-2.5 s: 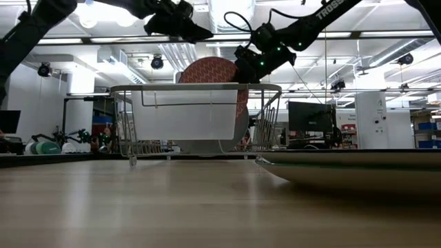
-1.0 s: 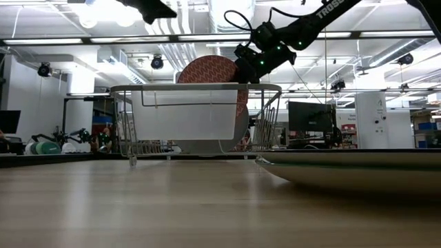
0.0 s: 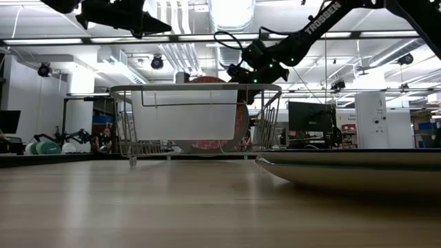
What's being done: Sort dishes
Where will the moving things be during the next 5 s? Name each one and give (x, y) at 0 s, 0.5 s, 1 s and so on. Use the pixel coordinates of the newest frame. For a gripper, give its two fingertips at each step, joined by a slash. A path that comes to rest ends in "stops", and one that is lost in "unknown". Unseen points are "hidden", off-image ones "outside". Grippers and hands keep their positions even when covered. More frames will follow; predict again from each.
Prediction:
red patterned plate: (207, 113) (206, 117) (206, 121) stops
left gripper: (172, 28)/(170, 30) (176, 34)/(174, 36) (180, 41)/(178, 43) (184, 46)/(182, 48) (188, 44)/(185, 47) (193, 36)/(191, 39) (200, 21)/(197, 24) (204, 23)/(201, 26) (215, 39)/(212, 42) (240, 68)/(236, 72) (266, 113)/(262, 117)
right gripper: (227, 103)/(225, 101) (231, 101)/(228, 99) (236, 99)/(231, 96) (243, 94)/(238, 91) (263, 91)/(258, 88) (292, 91)/(286, 86) (313, 94)/(305, 85) (331, 101)/(317, 85) (343, 115)/(326, 91) (349, 132)/(335, 103) (354, 146)/(337, 117)

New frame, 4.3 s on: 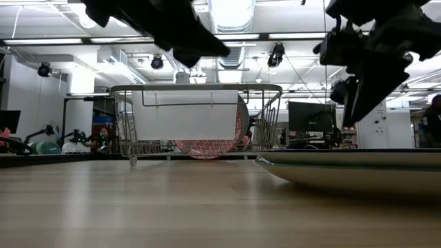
blue floral plate: (382, 161) (382, 161) (387, 158) (384, 153) (382, 148) (382, 154) (379, 158) (378, 160) (373, 156) (369, 152) (353, 143)
white and teal plate: (389, 174) (389, 174) (389, 174) (390, 175) (388, 176) (384, 175) (384, 175) (384, 175) (383, 175) (382, 176) (365, 176)
left gripper: (229, 51)/(226, 54) (256, 93)/(252, 97) (280, 144)/(276, 147) (278, 150)/(274, 152) (277, 153)/(272, 156) (277, 146)/(272, 150) (275, 131)/(271, 135) (274, 144)/(269, 147) (270, 146)/(265, 149) (266, 147)/(260, 150) (257, 145)/(252, 148)
right gripper: (347, 127)/(332, 99) (352, 141)/(340, 111) (356, 154)/(333, 126) (363, 149)/(340, 128) (357, 144)/(341, 130) (341, 148)/(339, 143) (334, 145)/(331, 143) (333, 144)/(329, 138) (355, 143)/(341, 127) (376, 143)/(352, 115) (385, 138)/(365, 121)

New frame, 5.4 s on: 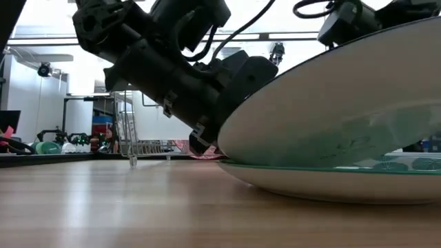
blue floral plate: (347, 99) (343, 97) (361, 141) (370, 159) (376, 157) (373, 157) (369, 158) (370, 155) (371, 153) (366, 152) (357, 152)
white and teal plate: (362, 177) (362, 177) (361, 177) (371, 177) (373, 177) (373, 177) (373, 177) (373, 177) (373, 177) (367, 174) (357, 172)
left gripper: (263, 142)/(258, 145) (265, 142)/(259, 145) (275, 143)/(269, 146) (274, 149)/(270, 152) (274, 150)/(269, 153) (269, 151)/(263, 154) (263, 152)/(258, 154) (269, 154)/(263, 156) (278, 154)/(271, 157) (287, 154)/(281, 157) (288, 145)/(283, 148)
right gripper: (379, 134)/(362, 122) (374, 134)/(360, 125) (369, 147)/(359, 140) (356, 153)/(352, 149) (345, 149)/(343, 144) (364, 142)/(358, 128) (382, 134)/(374, 112) (379, 139)/(370, 116) (378, 144)/(364, 125) (368, 147)/(354, 139) (350, 140)/(347, 139)

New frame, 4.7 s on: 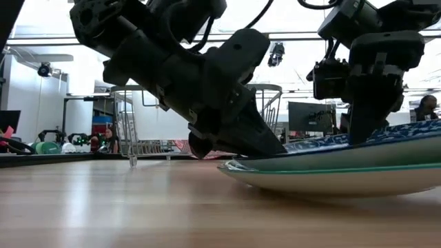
blue floral plate: (360, 151) (354, 153) (373, 151) (372, 146) (370, 149) (377, 151) (384, 150) (379, 147) (368, 145) (356, 142) (347, 136)
white and teal plate: (360, 172) (356, 172) (375, 170) (373, 163) (372, 166) (377, 167) (382, 165) (376, 163) (373, 167) (372, 172) (372, 174)
left gripper: (288, 154)/(283, 158) (289, 138)/(284, 142) (285, 141)/(280, 145) (282, 121)/(277, 125) (255, 139)/(250, 143) (238, 156)/(232, 160) (233, 158)/(227, 162) (259, 129)/(254, 134) (275, 103)/(270, 115) (285, 69)/(279, 93) (262, 73)/(248, 95)
right gripper: (356, 145)/(350, 143) (347, 137)/(345, 137) (365, 135)/(356, 134) (355, 129)/(348, 128) (354, 131)/(348, 130) (364, 135)/(358, 133) (373, 137)/(365, 135) (361, 131)/(354, 129) (348, 126)/(343, 125) (336, 122)/(332, 122) (324, 113)/(321, 114)

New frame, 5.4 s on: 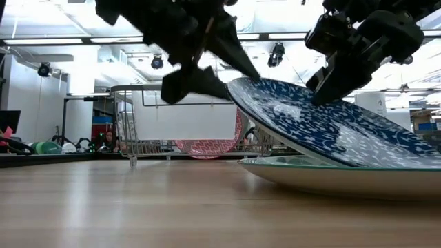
blue floral plate: (338, 130) (317, 118) (311, 104) (301, 52) (291, 0) (242, 54) (216, 74) (215, 80) (214, 86) (210, 96) (209, 105)
left gripper: (260, 79)/(245, 102) (267, 91)/(258, 99) (270, 74)/(263, 80) outside outside (218, 0)/(216, 8) (202, 19)/(199, 22) (201, 31)/(198, 33) (200, 43)/(198, 45) (199, 52)/(197, 53) (199, 52)/(197, 54)
right gripper: (315, 104)/(312, 105) (301, 85)/(299, 85) (320, 70)/(318, 70) outside outside (245, 46)/(244, 45) (225, 67)/(223, 65) (224, 72)/(222, 71) (223, 78)/(221, 77) (222, 84)/(220, 83) (224, 94)/(223, 93)

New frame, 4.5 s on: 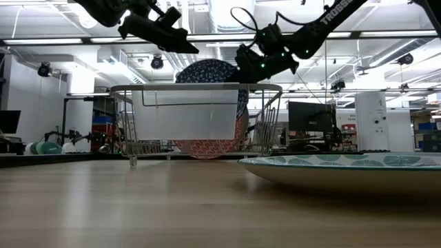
blue floral plate: (210, 96) (209, 105) (210, 108) (211, 109) (210, 111) (205, 121) stops
left gripper: (199, 52)/(197, 53) (199, 52)/(197, 54) (199, 53)/(197, 54) (200, 59)/(198, 60) (203, 65)/(201, 67) (203, 65)/(201, 66) (205, 57)/(203, 59) (216, 29)/(213, 32) (217, 9)/(215, 12) (212, 9)/(209, 14) (235, 44)/(230, 51)
right gripper: (222, 84)/(220, 83) (224, 94)/(223, 93) (227, 96)/(225, 95) (227, 97)/(226, 96) (230, 99)/(227, 96) (234, 101)/(227, 95) (244, 95)/(239, 90) (275, 82)/(271, 76) (304, 77)/(302, 67) (327, 100)/(324, 81) (338, 132)/(332, 114)

